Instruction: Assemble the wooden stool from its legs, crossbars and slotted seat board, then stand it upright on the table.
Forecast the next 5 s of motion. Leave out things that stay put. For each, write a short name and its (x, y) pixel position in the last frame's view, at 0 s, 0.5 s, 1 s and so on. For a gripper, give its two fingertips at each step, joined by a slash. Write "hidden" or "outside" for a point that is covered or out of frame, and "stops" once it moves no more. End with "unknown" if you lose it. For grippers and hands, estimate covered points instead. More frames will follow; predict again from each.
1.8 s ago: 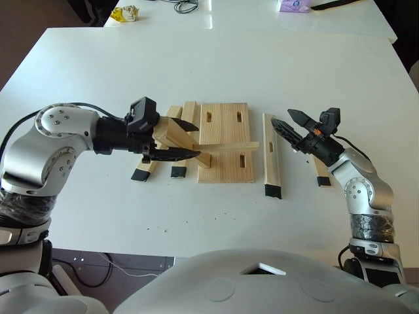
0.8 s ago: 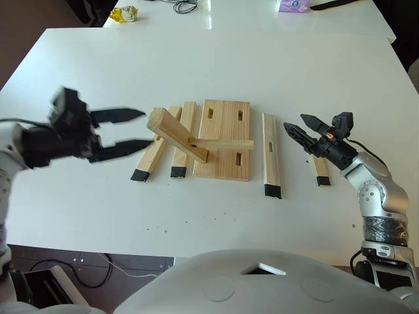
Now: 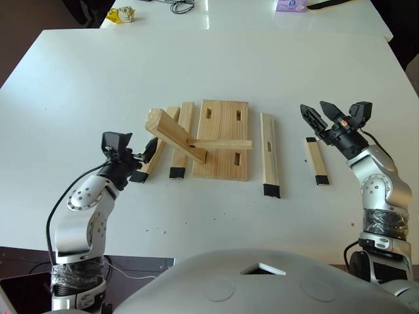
wooden stool leg: (157, 143) (156, 137) (156, 142) (134, 93) (121, 38) (168, 12) (198, 7) (210, 15) (213, 21) (208, 16) (213, 6)
left gripper: (132, 135)/(158, 137) (139, 153)/(162, 156) (140, 156)/(159, 162) (124, 122)/(144, 122) (115, 76)/(138, 74) (150, 22)/(176, 32) (176, 5)/(202, 33) (186, 15)/(209, 54) (185, 26)/(206, 65) (181, 19)/(198, 59) (153, 49)/(169, 76)
right gripper: (320, 101)/(301, 105) (310, 100)/(291, 104) (309, 103)/(290, 106) (309, 92)/(290, 97) (306, 71)/(286, 77) (286, 20)/(266, 26) (278, 0)/(259, 2) (275, 0)/(255, 0) (267, 0)/(247, 0) (267, 0)/(247, 0) (269, 0)/(251, 0)

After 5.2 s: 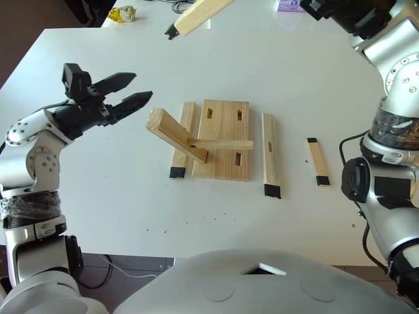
slotted wooden seat board: (223, 139) (223, 139) (226, 138) (227, 138) (227, 138) (227, 135) (227, 135) (224, 135) (227, 131) (228, 129) (218, 132)
wooden stool leg: (177, 137) (177, 137) (187, 137) (189, 139) (189, 139) (189, 135) (189, 134) (186, 135) (187, 128) (188, 125) (188, 129)
short wooden crossbar: (221, 144) (221, 144) (230, 143) (232, 142) (232, 142) (231, 138) (230, 137) (229, 137) (228, 132) stops
wooden stool leg: (219, 2) (292, 80) (294, 115) (291, 123) (286, 128) (284, 127) (276, 126) (273, 128) (270, 123) (269, 121) (267, 118)
left gripper: (136, 75)/(153, 92) (106, 83)/(129, 73) (122, 71)/(147, 57) (114, 78)/(137, 61) (88, 84)/(109, 67) (90, 83)/(111, 67) (89, 73)/(112, 54) (101, 60)/(128, 40) (111, 56)/(137, 37) (117, 55)/(143, 37) (132, 51)/(159, 34)
right gripper: (270, 0)/(252, 0) (283, 68)/(282, 86) (274, 99)/(275, 121) (272, 107)/(272, 128) (268, 111)/(268, 132) (266, 111)/(266, 133) (256, 114)/(258, 134) (253, 117)/(255, 137) (250, 111)/(251, 131) (250, 110)/(251, 130) (252, 104)/(251, 125)

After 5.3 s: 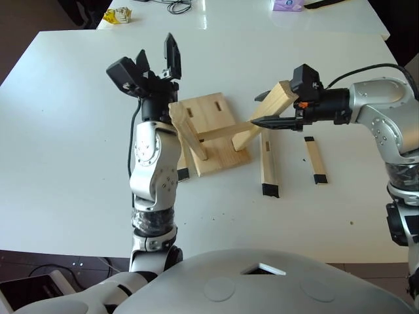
slotted wooden seat board: (211, 134) (206, 142) (202, 149) (201, 150) (201, 150) (204, 148) (213, 141) stops
wooden stool leg: (188, 132) (178, 146) (168, 159) (166, 162) (166, 162) (168, 158) (170, 141) (171, 136) stops
short wooden crossbar: (227, 131) (218, 141) (210, 151) (208, 153) (208, 153) (211, 152) (213, 145) stops
wooden stool leg: (265, 116) (257, 124) (250, 132) (248, 133) (248, 133) (252, 134) (255, 136) stops
wooden stool leg: (177, 142) (164, 148) (151, 154) stops
left gripper: (143, 49)/(170, 33) (132, 61)/(159, 44) (121, 73)/(149, 56) (131, 88)/(156, 88) (146, 104)/(168, 126) (162, 98)/(180, 126) (182, 86)/(199, 113) (148, 53)/(182, 70) (101, 15)/(156, 20) (101, 0)/(164, 0) (134, 0)/(195, 0)
right gripper: (254, 99)/(251, 122) (246, 110)/(243, 140) (238, 120)/(235, 159) (238, 115)/(233, 156) (241, 106)/(232, 148) (237, 105)/(229, 148) (234, 104)/(225, 146) (246, 71)/(239, 111) (260, 31)/(258, 69) (252, 11)/(249, 54) (229, 7)/(221, 58)

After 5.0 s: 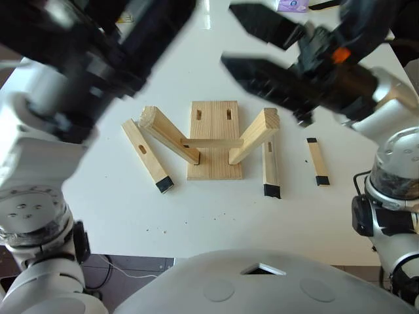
slotted wooden seat board: (215, 139) (215, 139) (215, 139) (215, 139) (215, 139) (217, 140) (214, 138) (204, 131) (207, 132) (209, 133) (211, 136)
wooden stool leg: (170, 136) (170, 136) (170, 137) (170, 137) (169, 137) (164, 128) (157, 111) (146, 83) (153, 81) (160, 79) (167, 77)
short wooden crossbar: (213, 143) (213, 143) (213, 143) (213, 143) (211, 143) (205, 143) (189, 132) (160, 109) (163, 108) (166, 108) (169, 108)
wooden stool leg: (255, 136) (254, 136) (254, 136) (254, 136) (253, 136) (243, 141) (216, 141) (165, 130) (162, 129) (160, 128) (157, 126)
left gripper: (134, 0)/(195, 0) outside outside (149, 171)/(158, 191) (178, 166)/(188, 187) (189, 159)/(194, 170) (184, 146)/(186, 149) (168, 126)/(170, 130) (169, 130)/(171, 134) (170, 134)/(172, 138) (160, 133)/(162, 136)
right gripper: (229, 7)/(221, 58) (267, 4)/(250, 36) (305, 1)/(279, 14) (290, 75)/(273, 102) (261, 103)/(256, 134) (249, 120)/(246, 144) (234, 136)/(232, 150) (208, 146)/(206, 148) (218, 140)/(217, 143) (229, 135)/(228, 137) (237, 131)/(236, 134)

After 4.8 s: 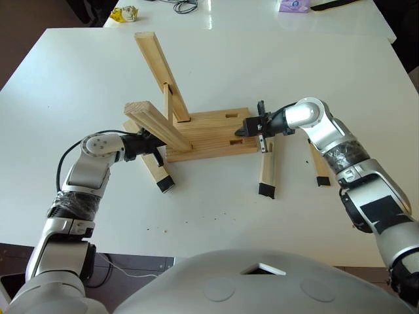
slotted wooden seat board: (210, 134) (211, 140) (213, 145) (213, 145) (213, 145) (213, 144) (214, 145) (215, 147) (215, 148) (220, 147) (232, 148)
wooden stool leg: (164, 77) (173, 77) (181, 77) (181, 77) (182, 76) (183, 76) (198, 76) (224, 78) (249, 80) (256, 79) (260, 74)
short wooden crossbar: (168, 108) (171, 109) (173, 109) (173, 109) (173, 108) (173, 107) (183, 102) (199, 96) (215, 90) (223, 88) (228, 85)
wooden stool leg: (158, 127) (154, 125) (149, 124) (149, 124) (149, 123) (149, 121) (156, 112) (169, 96) (182, 80) (190, 77) (195, 79)
left gripper: (171, 137)/(172, 140) (145, 127)/(146, 130) (118, 116)/(120, 119) (162, 157)/(164, 159) (174, 163)/(176, 165) (179, 160)/(181, 163) (183, 153)/(185, 155) (186, 142)/(188, 145) (189, 132)/(191, 134) (192, 130)/(194, 132) (194, 132)/(196, 135)
right gripper: (236, 132)/(235, 134) (238, 131)/(238, 133) (241, 130)/(240, 132) (246, 114)/(246, 116) (241, 114)/(240, 116) (233, 118)/(232, 120) (233, 126)/(232, 129) (238, 138)/(237, 141) (243, 150)/(242, 153) (244, 146)/(244, 148) (247, 127)/(246, 130)

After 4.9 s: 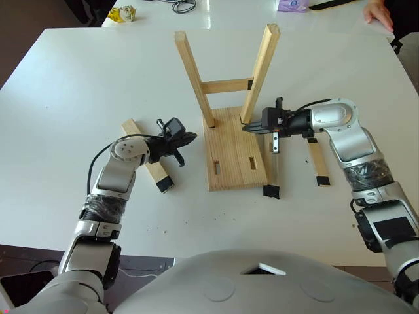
short wooden crossbar: (318, 161) (318, 161) (318, 161) (318, 161) (318, 161) (318, 161) (318, 161) (318, 161) (314, 158) (310, 155) (307, 152)
left gripper: (195, 133)/(197, 136) (189, 128)/(191, 131) (193, 142)/(195, 145) (192, 145)/(194, 147) (192, 142)/(194, 145) (171, 133)/(174, 134) (153, 130)/(156, 129) (144, 132)/(147, 131) stops
right gripper: (243, 127)/(242, 130) (261, 129)/(261, 132) (250, 149)/(250, 152) (270, 154)/(269, 156) (261, 148)/(261, 150) (283, 134)/(279, 141) (309, 136)/(299, 145) (319, 152)/(305, 158) (320, 157)/(306, 162) (318, 159)/(305, 163) (317, 160)/(305, 165)

